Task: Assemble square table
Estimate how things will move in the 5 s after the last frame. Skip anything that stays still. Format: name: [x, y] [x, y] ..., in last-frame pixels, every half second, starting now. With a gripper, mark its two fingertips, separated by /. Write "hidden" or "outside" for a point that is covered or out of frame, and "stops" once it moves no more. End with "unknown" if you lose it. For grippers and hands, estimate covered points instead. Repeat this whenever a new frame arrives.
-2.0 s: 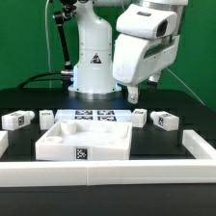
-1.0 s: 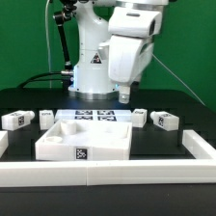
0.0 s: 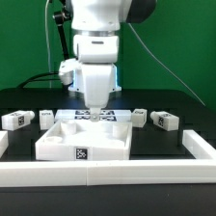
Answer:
white square tabletop: [86, 140] [86, 140] [86, 140] [85, 141] [85, 141] [89, 141] [109, 142] [124, 144] [144, 146] [155, 149] [155, 149]
gripper: [92, 120]/[91, 108] [88, 122]/[90, 110] [92, 132]/[97, 120] [93, 134]/[97, 124] [95, 129]/[95, 128] [95, 129]/[95, 128] [101, 131]/[100, 129] [110, 132]/[110, 131] [134, 135]/[134, 134] [144, 138]/[143, 136] [144, 138]/[140, 128]

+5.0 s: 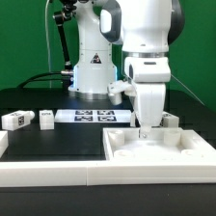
gripper: [144, 138]/[140, 128] [149, 119]/[148, 111] [148, 121]/[148, 112] [148, 119]/[157, 112] [151, 118]/[173, 112] [163, 118]/[184, 112] [163, 118]/[183, 112] [162, 116]/[183, 110] [160, 116]/[181, 109] [159, 119]/[179, 112] [158, 120]/[179, 113]

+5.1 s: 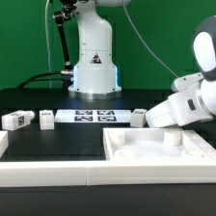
white table leg: [165, 120] [165, 120] [167, 117] [166, 110] [159, 103] [149, 86] [146, 90] [145, 91] [157, 96] [169, 101] [174, 106]
gripper: [158, 121]/[179, 114] [161, 120]/[173, 116] [163, 119]/[172, 116] [159, 99]/[168, 95] [155, 108]/[164, 103] [142, 87]/[153, 83] [138, 91]/[149, 87] [132, 90]/[144, 87] [147, 92]/[159, 88] [150, 97]/[163, 93] [163, 106]/[177, 102]

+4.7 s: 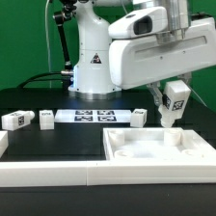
white table leg: [174, 103] [173, 108] [176, 111] [183, 111] [190, 115] [193, 121] [197, 126] [196, 128] [194, 130] [192, 132] [191, 132]
gripper: [163, 104]/[177, 99] [161, 108]/[175, 104] [171, 110]/[184, 107] [175, 111]/[189, 108] [179, 114]/[193, 112] [184, 123]/[198, 120] [186, 126]/[200, 123] [186, 130]/[199, 127] [185, 135]/[198, 132] [177, 136]/[204, 131] [173, 130]/[204, 124]

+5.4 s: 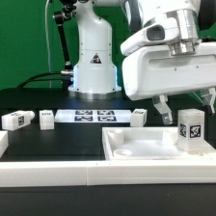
gripper: [174, 123]/[205, 117] [176, 125]/[206, 115] [178, 125]/[209, 115] [174, 124]/[205, 114] [185, 121]/[199, 117] [183, 121]/[199, 117] [184, 120]/[202, 119] [186, 119]/[203, 120] [182, 119]/[208, 120] [174, 121]/[214, 118] [178, 122]/[214, 117]

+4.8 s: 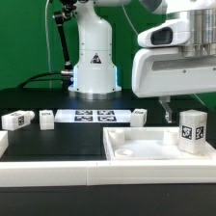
gripper: [177, 121]/outside [180, 124]/[210, 116] [187, 122]/[203, 118] [186, 122]/[202, 119] [185, 121]/[203, 121] [186, 120]/[203, 122] [185, 120]/[207, 123] [177, 122]/outside [178, 123]/outside [182, 124]/[212, 118] [188, 123]/[204, 119]

